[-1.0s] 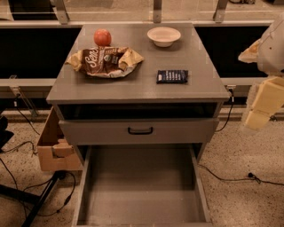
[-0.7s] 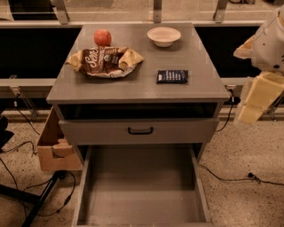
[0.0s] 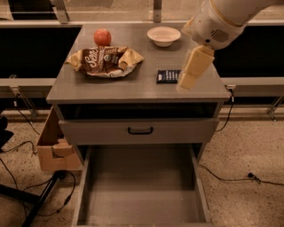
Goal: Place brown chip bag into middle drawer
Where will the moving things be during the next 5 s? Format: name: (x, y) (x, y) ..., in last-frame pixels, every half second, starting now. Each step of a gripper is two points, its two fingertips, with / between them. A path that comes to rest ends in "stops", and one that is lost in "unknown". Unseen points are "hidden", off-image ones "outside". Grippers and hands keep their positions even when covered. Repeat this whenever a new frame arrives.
brown chip bag: (105, 62) (105, 62) (105, 62) (105, 62) (105, 62) (105, 62) (104, 62) (104, 59) (107, 49) (130, 40) (149, 39)
robot gripper with yellow fingers: (181, 91)/(182, 80) (131, 80)/(133, 69) (95, 76)/(99, 65) (94, 76)/(98, 65) (93, 78)/(99, 65) (94, 81)/(101, 64) (95, 78)/(100, 67) (98, 69)/(101, 65) (102, 53)/(105, 50) (123, 44)/(125, 41) (138, 43)/(141, 41)

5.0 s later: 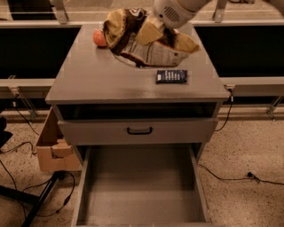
brown chip bag: (149, 39) (160, 78) (168, 139) (151, 172) (139, 182) (141, 173) (141, 174) (131, 187) (128, 191) stops
robot gripper with yellow fingers: (138, 43)/(141, 41) (148, 78)/(150, 74) (157, 135)/(159, 131) (142, 169)/(144, 165) (131, 180)/(133, 176) (134, 172)/(135, 169) (134, 173)/(134, 170) (128, 179)/(129, 173) (122, 186)/(126, 173) (128, 191)/(132, 178) (134, 196)/(137, 182)

